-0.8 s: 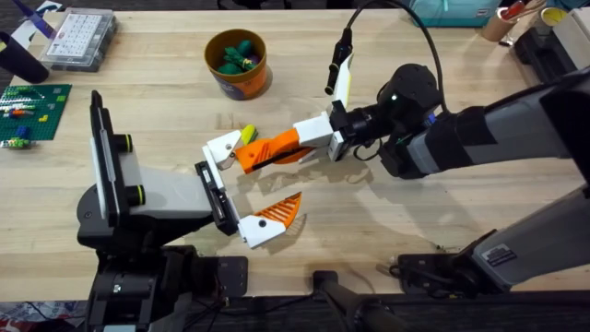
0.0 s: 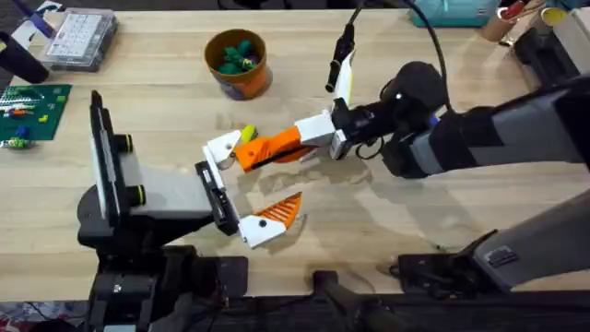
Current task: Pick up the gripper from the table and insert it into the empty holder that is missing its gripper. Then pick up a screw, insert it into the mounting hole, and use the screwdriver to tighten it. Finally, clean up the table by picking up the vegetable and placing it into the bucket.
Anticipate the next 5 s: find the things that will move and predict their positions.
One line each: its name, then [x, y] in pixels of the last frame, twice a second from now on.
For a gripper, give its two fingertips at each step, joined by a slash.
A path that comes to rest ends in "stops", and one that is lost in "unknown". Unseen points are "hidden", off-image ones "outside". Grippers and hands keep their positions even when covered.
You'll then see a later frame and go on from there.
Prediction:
orange gripper finger: [260, 153] [260, 153] [260, 153] [260, 153] [259, 152] [258, 151] [255, 150] [251, 150] stops
left gripper: [240, 135]/[301, 192] [240, 135]/[301, 192] [240, 135]/[301, 192] [240, 135]/[301, 192] [240, 135]/[301, 192] [240, 135]/[301, 192] [240, 135]/[301, 191] [240, 135]/[301, 191] [240, 135]/[301, 191] [256, 138]/[301, 190] [272, 141]/[301, 190]
right gripper: [267, 152]/[274, 161] [267, 152]/[273, 161] [267, 152]/[273, 161] [266, 152]/[273, 161] [266, 151]/[272, 161] [265, 150]/[271, 159] [261, 150]/[267, 159] [255, 149]/[261, 159] [249, 148]/[255, 157] stops

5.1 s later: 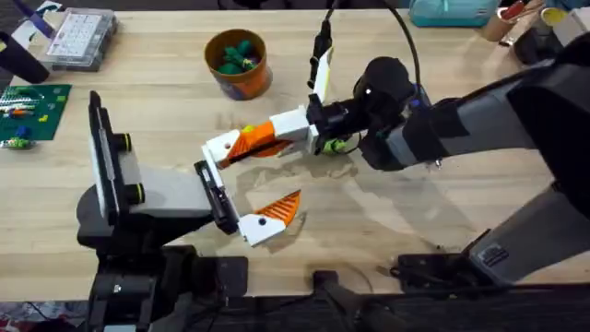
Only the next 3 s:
right gripper: [245, 145]/[253, 155] [244, 145]/[252, 155] [244, 145]/[252, 155] [240, 130]/[253, 158] [278, 113]/[293, 137] [317, 96]/[333, 116] [348, 82]/[365, 100]

